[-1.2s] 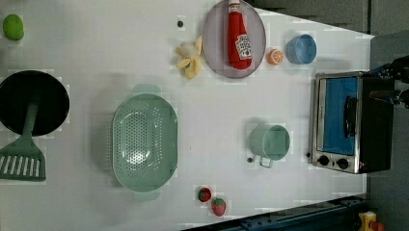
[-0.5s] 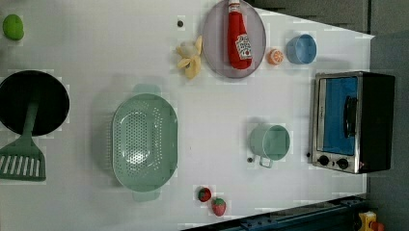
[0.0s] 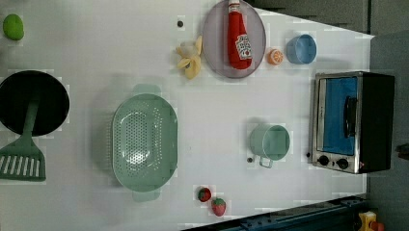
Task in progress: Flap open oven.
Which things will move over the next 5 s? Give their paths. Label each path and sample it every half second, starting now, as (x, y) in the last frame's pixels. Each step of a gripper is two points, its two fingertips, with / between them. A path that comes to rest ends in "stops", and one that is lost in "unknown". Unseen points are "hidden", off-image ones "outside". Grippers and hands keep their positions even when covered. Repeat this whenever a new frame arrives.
blue oven door with black handle: (339, 115) (339, 115) (339, 115) (339, 115) (339, 115) (339, 115) (334, 115) (328, 115) (311, 114) (306, 114) (306, 114)
robot gripper: (399, 155)/(396, 149) (389, 143)/(387, 139) (386, 123)/(384, 121) (371, 117)/(367, 116) (352, 119)/(346, 119) (350, 118)/(344, 118) (341, 116)/(336, 116) (332, 115)/(326, 114) (299, 114)/(294, 114) (292, 114)/(287, 113) (293, 112)/(286, 110)

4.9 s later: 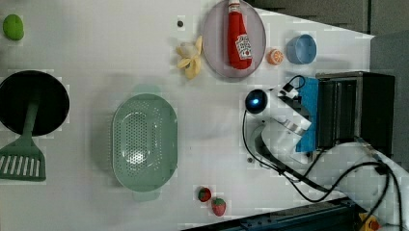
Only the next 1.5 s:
robot gripper: (291, 114)/(286, 112) (300, 105)/(288, 102) (318, 89)/(309, 83) (342, 95)/(343, 87)

